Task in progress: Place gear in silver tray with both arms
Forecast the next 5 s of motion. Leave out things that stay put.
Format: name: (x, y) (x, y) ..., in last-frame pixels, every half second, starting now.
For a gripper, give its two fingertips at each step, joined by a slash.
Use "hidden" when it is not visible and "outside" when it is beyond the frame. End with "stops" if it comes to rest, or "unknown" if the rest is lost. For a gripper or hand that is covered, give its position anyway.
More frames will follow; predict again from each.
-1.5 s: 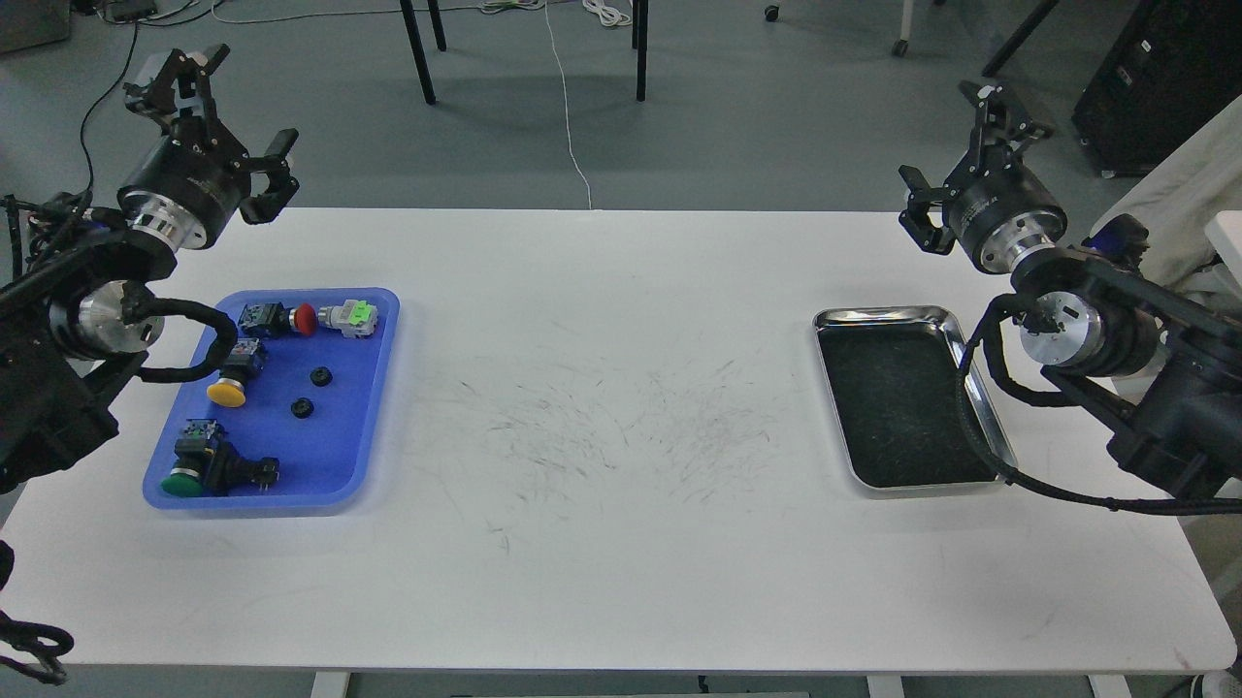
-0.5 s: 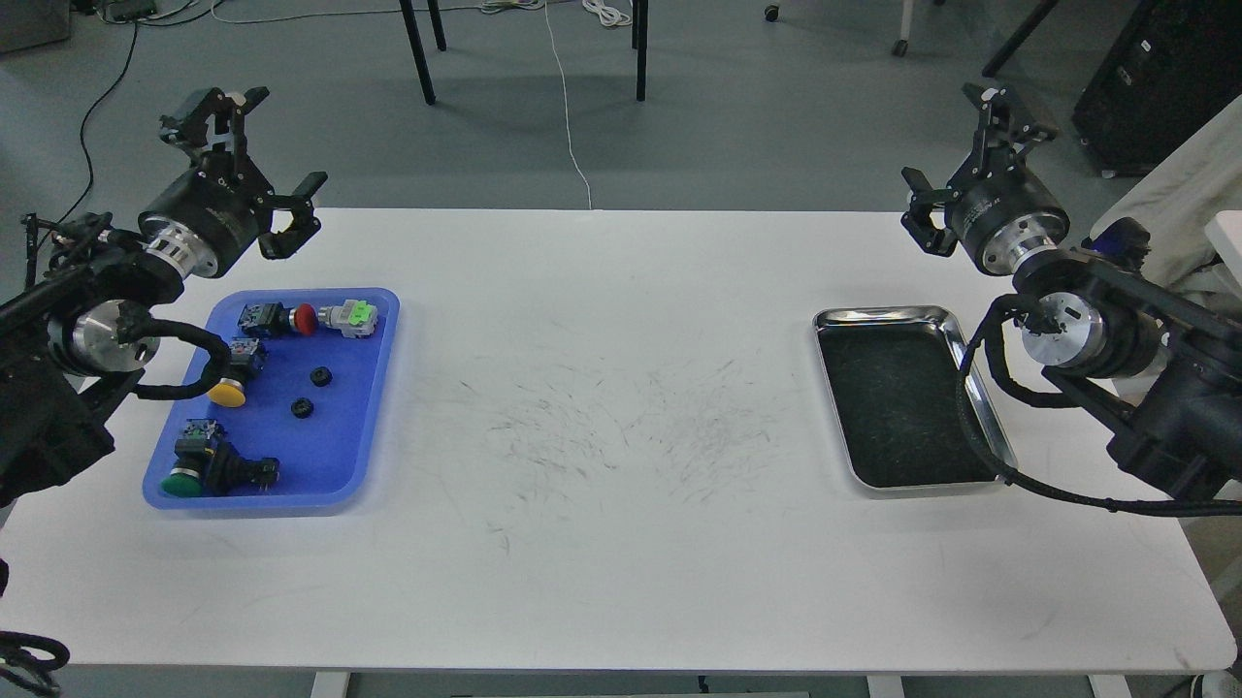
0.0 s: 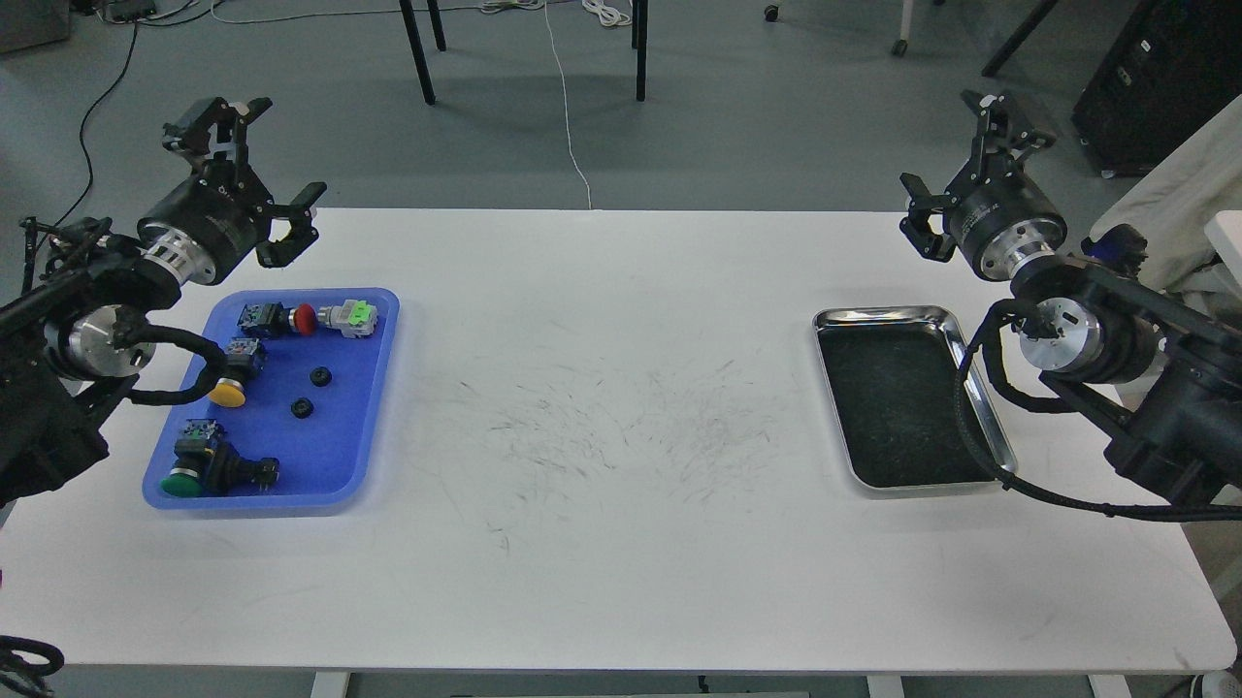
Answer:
robot's left gripper: (267, 106)/(320, 182) (228, 111)/(288, 185) (162, 132)/(242, 195) (232, 147)/(268, 226) (284, 118)/(260, 185) (322, 130)/(288, 191) (329, 184)/(268, 214) (304, 104)/(243, 138) (71, 69)/(81, 160) (246, 167)/(221, 237) (294, 248)/(220, 261)
robot's right gripper: (972, 97)/(914, 172) (968, 104)/(911, 179) (968, 111)/(911, 185) (969, 113)/(912, 187) (971, 112)/(914, 186) (978, 109)/(919, 182) (975, 116)/(916, 189) (970, 126)/(912, 197) (954, 140)/(898, 210) stops

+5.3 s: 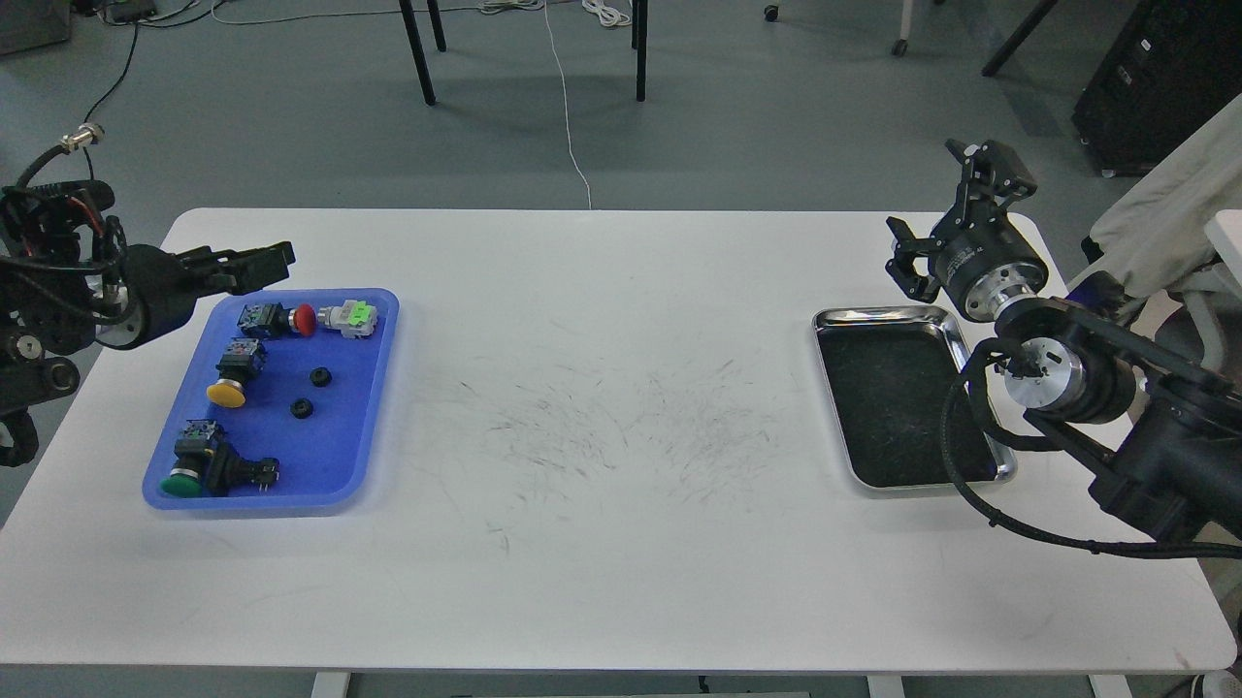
small black gear: (320, 376) (320, 376) (320, 376) (320, 376) (320, 376) (320, 376) (320, 376) (320, 376) (324, 375) (314, 367) (291, 294)
robot's left gripper: (289, 248)/(216, 254) (339, 311)/(277, 287) (365, 343)/(314, 317) (349, 341)/(298, 316) (347, 355)/(300, 334) (346, 359)/(309, 342) (344, 374)/(308, 358) (344, 384)/(313, 370) (337, 378)/(321, 371) (330, 373)/(319, 369) (280, 312)/(273, 312)

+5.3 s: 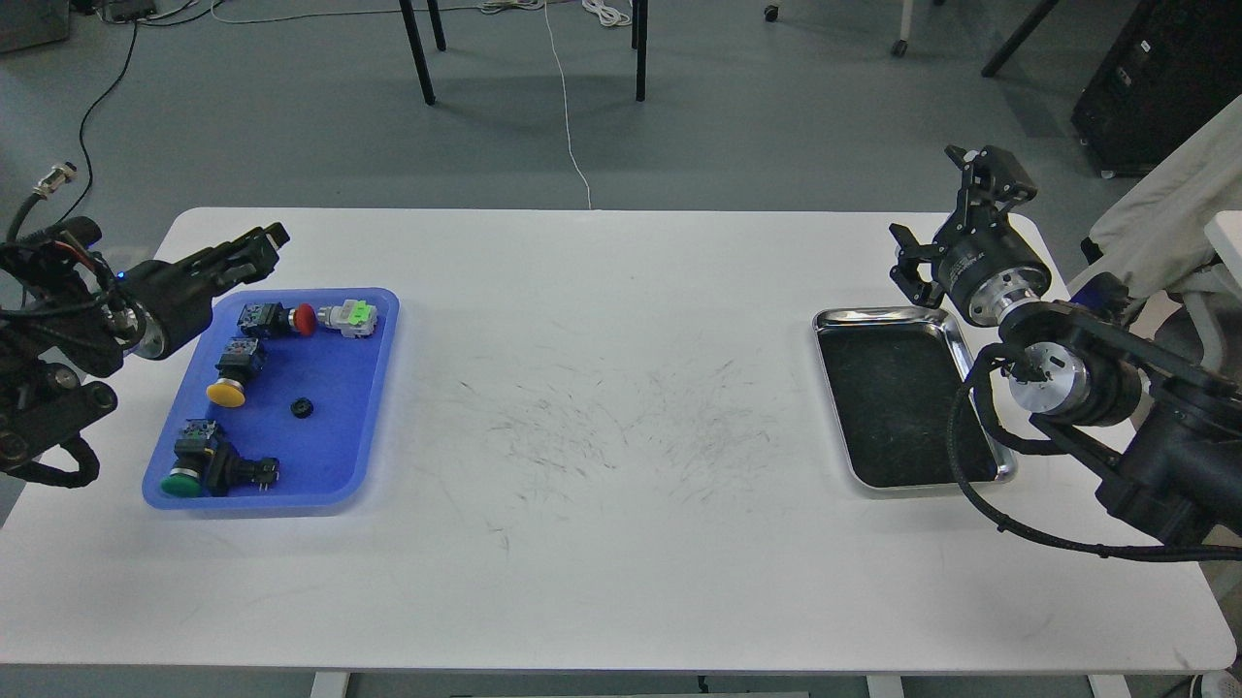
small black gear: (277, 235) (407, 155) (685, 251) (727, 337) (724, 400) (732, 430) (739, 449) stops
robot's left gripper: (279, 227)/(273, 229) (403, 153)/(398, 155) (684, 243)/(678, 242) (709, 352)/(703, 349) (722, 405)/(715, 401) (739, 425)/(727, 418) (742, 432)/(718, 419) (750, 342)/(720, 335) (646, 137)/(609, 167) (392, 34)/(387, 98) (301, 49)/(313, 118)
robot's right gripper: (956, 152)/(902, 222) (955, 143)/(902, 215) (993, 84)/(934, 161) (1031, 55)/(968, 135) (1020, 51)/(961, 133) (1013, 53)/(957, 136) (1011, 58)/(956, 140) (1007, 72)/(960, 155) (1011, 84)/(983, 174) (939, 131)/(969, 199) (787, 219)/(857, 223)

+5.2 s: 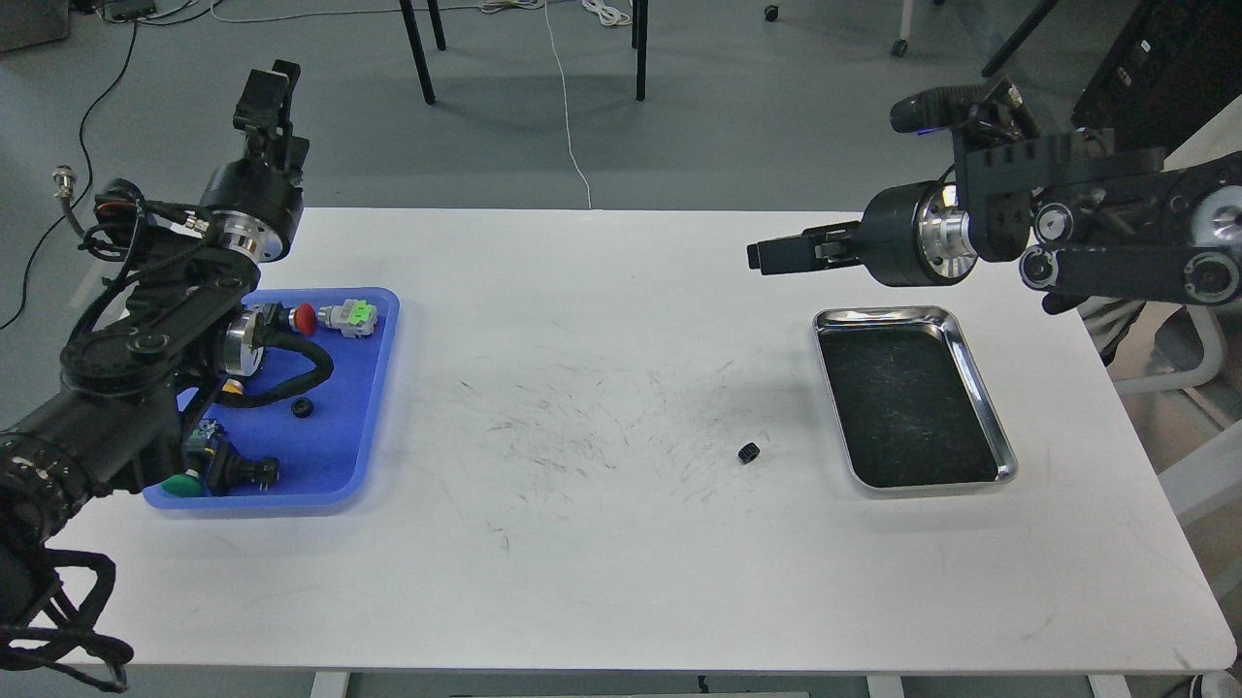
small black gear: (747, 452) (747, 452) (747, 452) (747, 452) (747, 452) (747, 452) (761, 439) (803, 392) (852, 350) (893, 352) (875, 370)
robot's left gripper: (290, 67)/(303, 135) (337, 58)/(374, 133) (309, 58)/(368, 133) (317, 72)/(374, 145) (308, 67)/(368, 140) (303, 72)/(363, 144) (305, 81)/(365, 151) (305, 87)/(364, 157) (308, 101)/(366, 170) (314, 107)/(370, 176) (314, 117)/(369, 185)
robot's right gripper: (759, 257)/(830, 245) (730, 343)/(788, 298) (729, 408)/(769, 346) (753, 461)/(778, 409) (758, 472)/(780, 424) (745, 477)/(760, 442) (749, 468)/(756, 452) (756, 433)/(756, 433) (855, 352)/(856, 351) (924, 398)/(925, 398) (917, 424)/(937, 410)

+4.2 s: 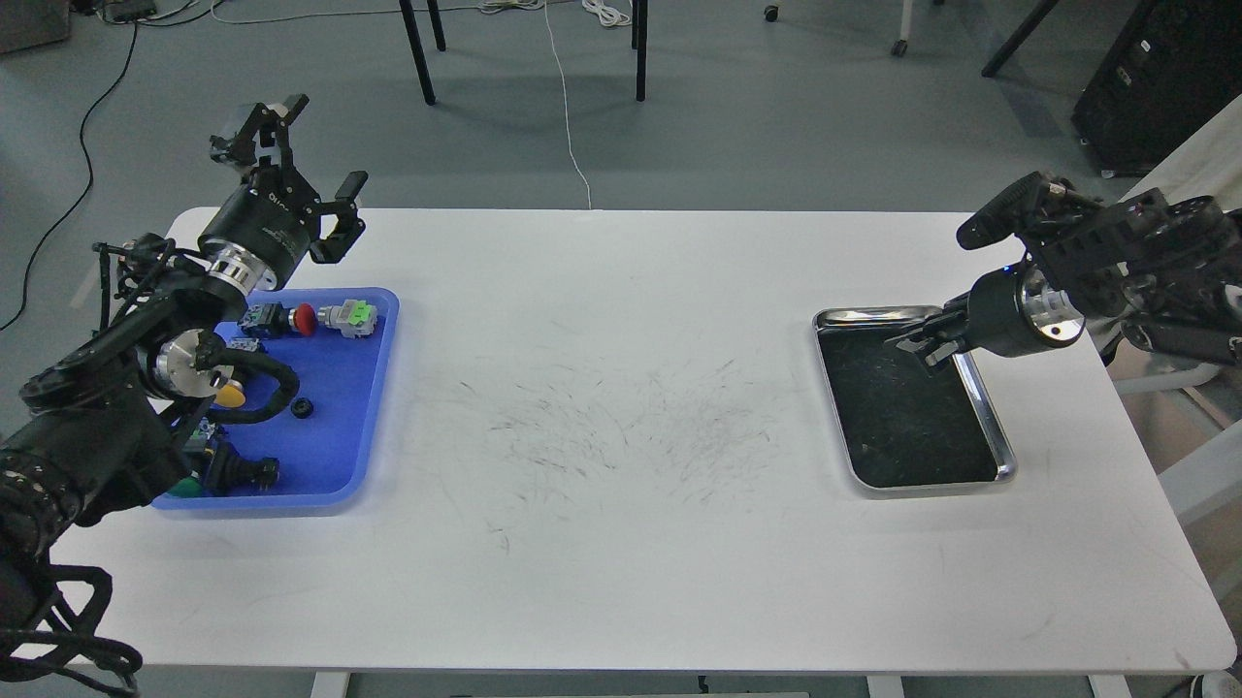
small black gear: (902, 343) (884, 361) (866, 379) (852, 397) stops
robot's left gripper: (307, 104)/(364, 173) (314, 116)/(370, 184) (313, 118)/(369, 185) (309, 129)/(363, 195) (249, 127)/(306, 193) (207, 104)/(266, 172) (125, 158)/(200, 222) (109, 212)/(184, 271) (195, 138)/(202, 214) (225, 101)/(197, 157) (275, 186)/(225, 205)
robot's right gripper: (910, 356)/(911, 355) (924, 414)/(927, 413) (907, 424)/(936, 402) (847, 324)/(893, 305) (831, 110)/(864, 142) (879, 60)/(893, 113) (908, 47)/(917, 106) (914, 70)/(922, 127) (909, 63)/(916, 122) (909, 60)/(915, 119) (904, 72)/(909, 130)

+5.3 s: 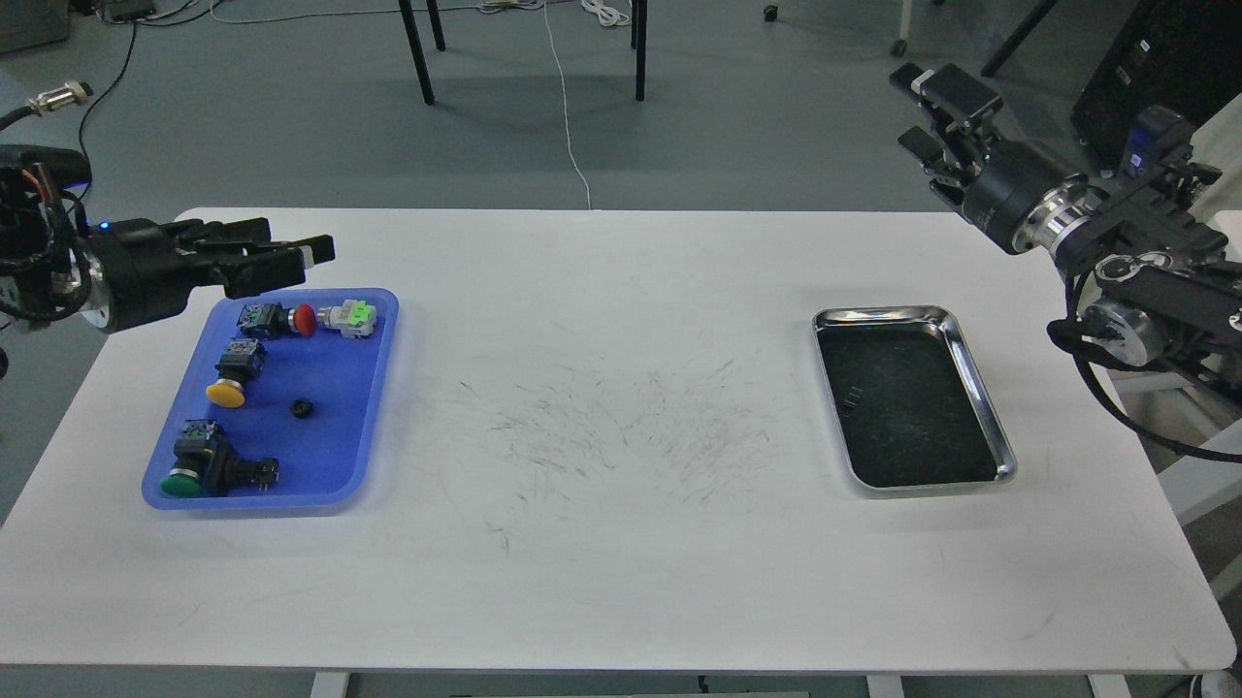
robot's left gripper: (333, 242)/(275, 229) (351, 338)/(303, 312) (357, 387)/(314, 360) (343, 341)/(289, 317) (332, 347)/(278, 330) (322, 400)/(270, 364) (318, 393)/(264, 354) (317, 337)/(255, 322) (223, 187)/(195, 237) (202, 190)/(174, 243) (243, 219)/(193, 233)
robot's right gripper: (903, 76)/(909, 134) (905, 84)/(912, 141) (903, 89)/(909, 145) (899, 98)/(907, 154) (900, 106)/(907, 161) (898, 107)/(906, 162) stops

